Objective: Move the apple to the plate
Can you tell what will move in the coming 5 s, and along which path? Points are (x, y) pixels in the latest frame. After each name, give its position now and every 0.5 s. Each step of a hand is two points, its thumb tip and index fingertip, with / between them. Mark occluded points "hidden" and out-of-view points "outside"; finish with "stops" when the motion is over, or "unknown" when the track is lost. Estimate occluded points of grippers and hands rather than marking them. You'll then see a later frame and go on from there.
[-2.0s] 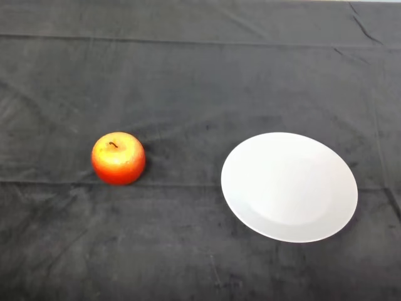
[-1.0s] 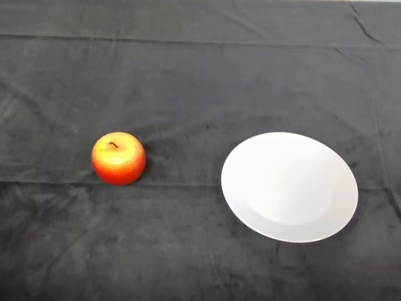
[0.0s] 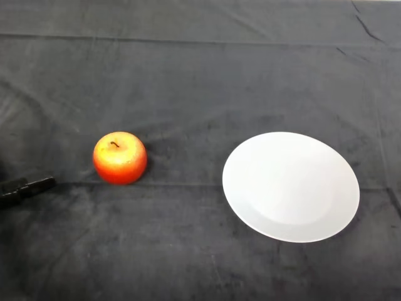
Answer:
red and yellow apple: (118, 159) (122, 158) (122, 158) (122, 158) (142, 165) (155, 176) (155, 171) (167, 125) (195, 129) (246, 134) (265, 167)
black robot hand: (53, 181)/(0, 119) (78, 187)/(3, 113) (117, 197)/(60, 108) (143, 210)/(100, 108) (154, 205)/(144, 128) (158, 201)/(159, 142) (159, 198)/(160, 137) (172, 156)/(170, 88) (199, 161)/(200, 92) (242, 167)/(259, 98) (257, 199)/(284, 134)

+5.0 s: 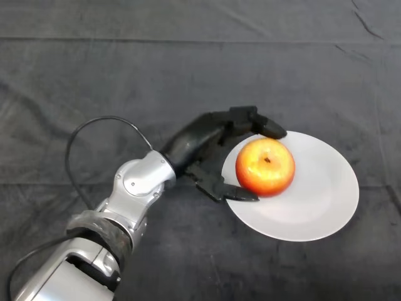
red and yellow apple: (265, 167) (260, 179) stops
black robot hand: (257, 199)/(284, 134) (258, 218)/(289, 142) (246, 233)/(272, 112) (224, 220)/(243, 98) (194, 198)/(195, 71) (149, 198)/(128, 74) (94, 181)/(38, 73) (49, 165)/(0, 78) (22, 153)/(0, 82) outside outside

